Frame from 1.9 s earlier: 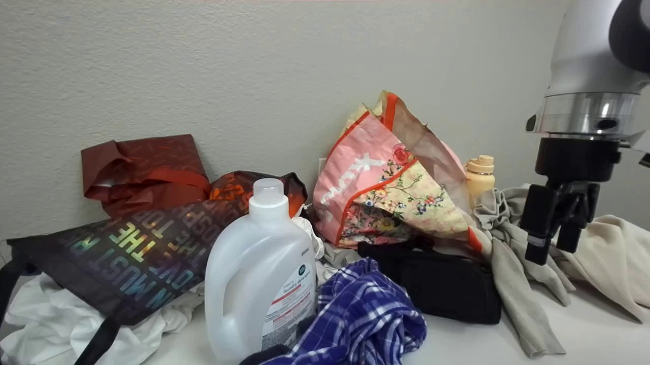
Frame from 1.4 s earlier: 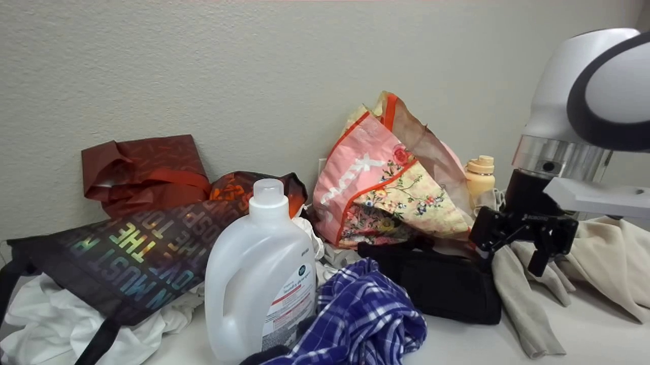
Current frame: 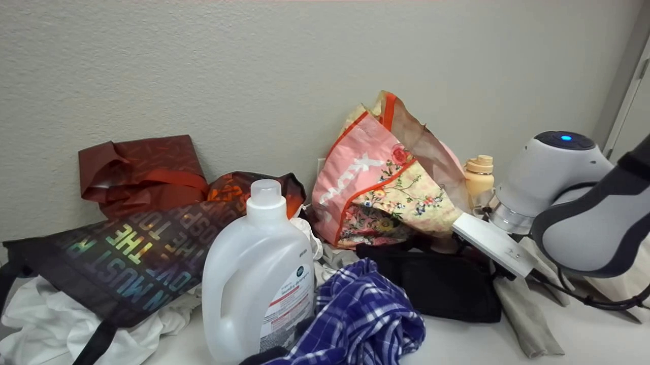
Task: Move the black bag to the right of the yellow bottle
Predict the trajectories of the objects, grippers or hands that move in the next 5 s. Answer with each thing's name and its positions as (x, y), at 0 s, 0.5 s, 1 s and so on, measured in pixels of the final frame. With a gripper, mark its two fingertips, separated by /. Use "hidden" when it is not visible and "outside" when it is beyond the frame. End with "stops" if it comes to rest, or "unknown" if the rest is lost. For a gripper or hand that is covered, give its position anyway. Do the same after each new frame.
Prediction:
black belt bag: (439, 283) (436, 293) (439, 298) (437, 297) (428, 294) (427, 294) (427, 294) (427, 294) (427, 294) (427, 294) (432, 284)
gripper: (492, 277)/(461, 254) (475, 305)/(436, 279) (460, 305)/(436, 291) (453, 305)/(433, 291) (444, 262)/(427, 245) (464, 210)/(449, 195) (486, 285)/(445, 253) (462, 308)/(425, 275) (445, 310)/(415, 278) (436, 312)/(415, 289) (425, 306)/(420, 300)

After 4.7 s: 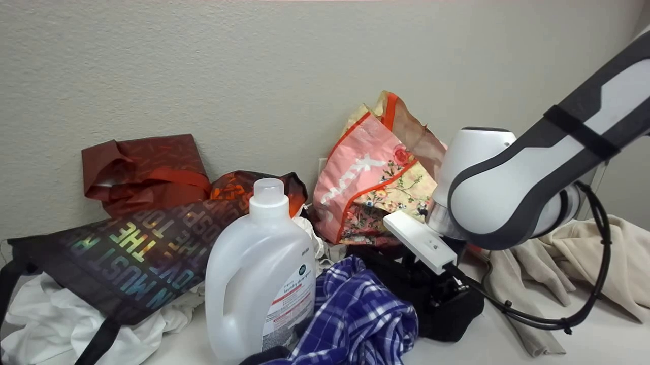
black belt bag: (427, 294) (436, 275) (445, 256) (471, 216) (508, 178) (517, 177) (521, 169) (535, 132) (537, 99) (531, 71) (521, 65)
grey garment: (521, 260) (521, 260) (521, 260) (521, 260) (520, 258) (520, 258) (519, 257) (518, 255) (515, 252) (512, 248) (512, 248)
gripper: (430, 310)/(416, 295) (424, 297)/(420, 294) (450, 261)/(446, 257) (490, 202)/(486, 198) (533, 153)/(530, 148) (537, 154)/(535, 150) (538, 152)/(535, 148) (550, 101)/(549, 97) (552, 68)/(553, 65) (537, 45)/(539, 42) (537, 15)/(540, 13)

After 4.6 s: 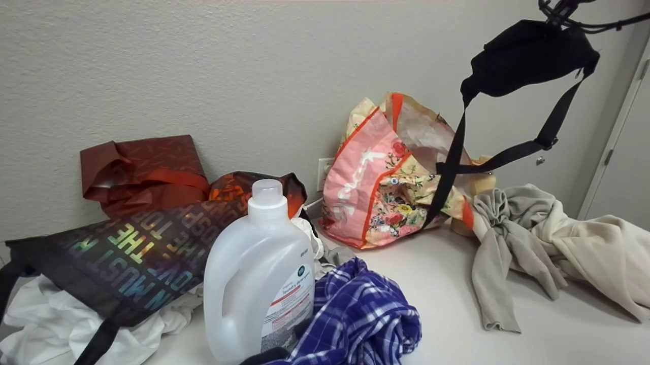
black belt bag: (530, 66) (519, 65) (508, 63) (501, 81) (496, 112) hidden hidden hidden hidden hidden hidden
gripper: (537, 38)/(539, 35) (544, 10)/(546, 8) (532, 24)/(534, 21) (489, 66)/(490, 64) (493, 97)/(494, 95) (493, 114)/(497, 106) (495, 97)/(504, 77) (513, 47)/(517, 22) (538, 26)/(529, 1) (569, 58)/(539, 35) (595, 105)/(551, 82)

